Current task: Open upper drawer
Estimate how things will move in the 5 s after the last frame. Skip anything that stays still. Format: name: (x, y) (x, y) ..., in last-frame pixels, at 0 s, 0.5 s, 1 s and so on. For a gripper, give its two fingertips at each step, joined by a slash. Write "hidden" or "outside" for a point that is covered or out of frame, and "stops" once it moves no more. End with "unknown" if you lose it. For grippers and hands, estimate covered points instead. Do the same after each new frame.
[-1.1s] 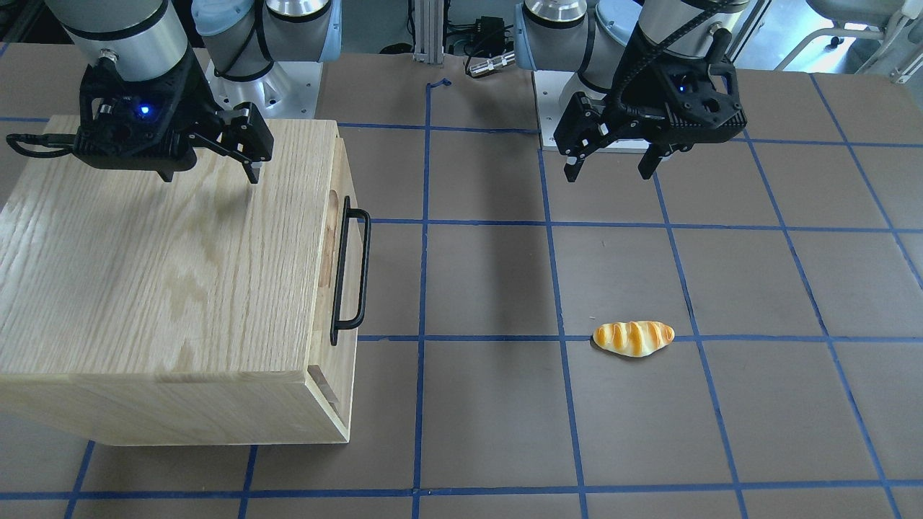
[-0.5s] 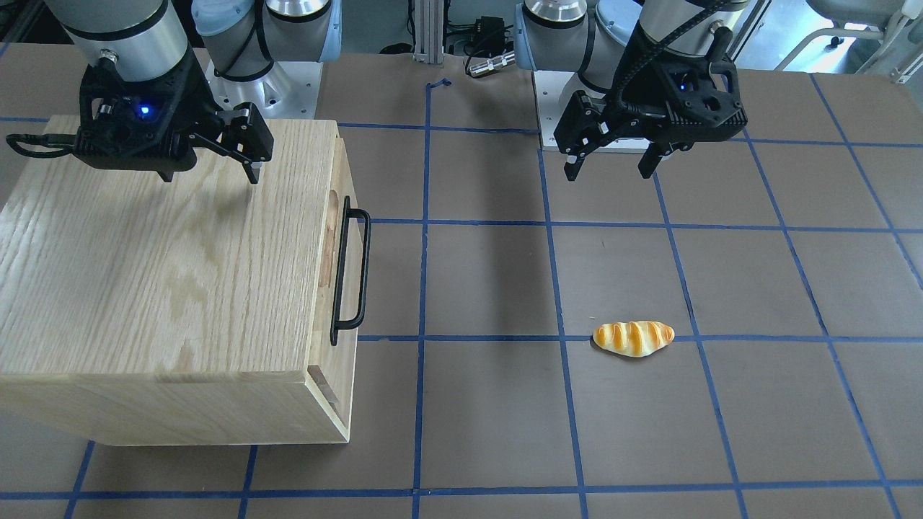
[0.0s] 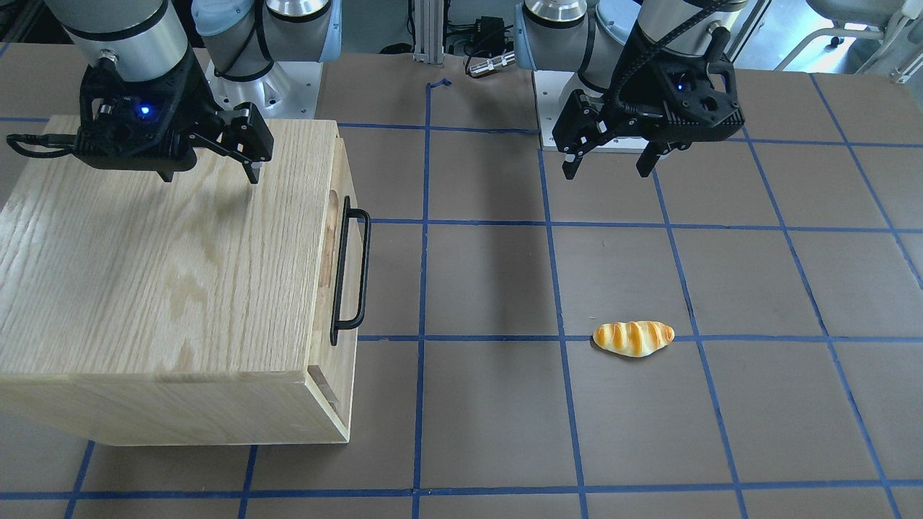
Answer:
wooden upper drawer with black handle: (234, 271) (234, 271) (234, 271) (234, 271) (234, 271) (234, 271) (235, 271) (240, 271) (272, 271) (338, 271) (393, 271)
robot's left gripper: (637, 170)/(569, 172) (633, 173)/(566, 175) (588, 195)/(524, 195) (492, 258)/(429, 254) (437, 282)/(375, 273) (420, 283)/(359, 273) (414, 279)/(352, 265) (415, 281)/(355, 264) (447, 290)/(389, 274) (523, 293)/(467, 287) (592, 278)/(539, 279)

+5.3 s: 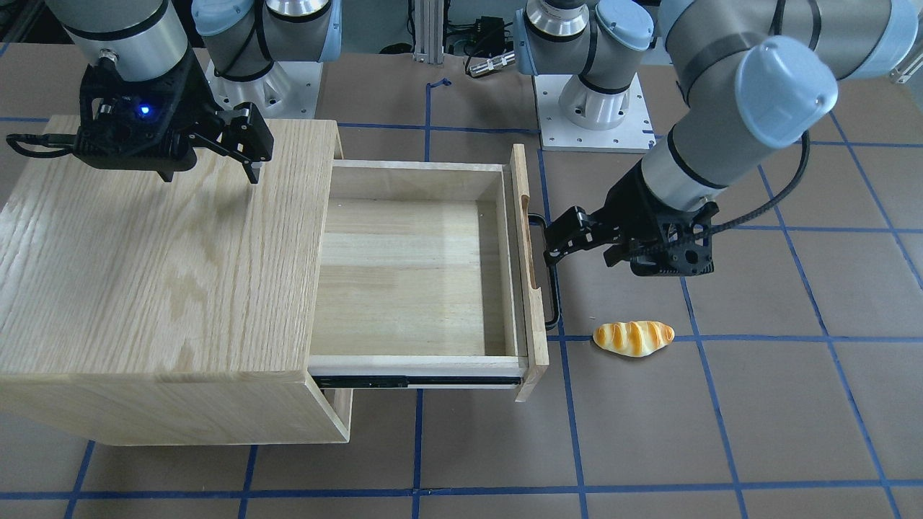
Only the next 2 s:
robot's left gripper: (606, 257)/(551, 257) (633, 178)/(572, 178) (655, 169)/(590, 169) (678, 194)/(609, 194) (677, 195)/(608, 195)

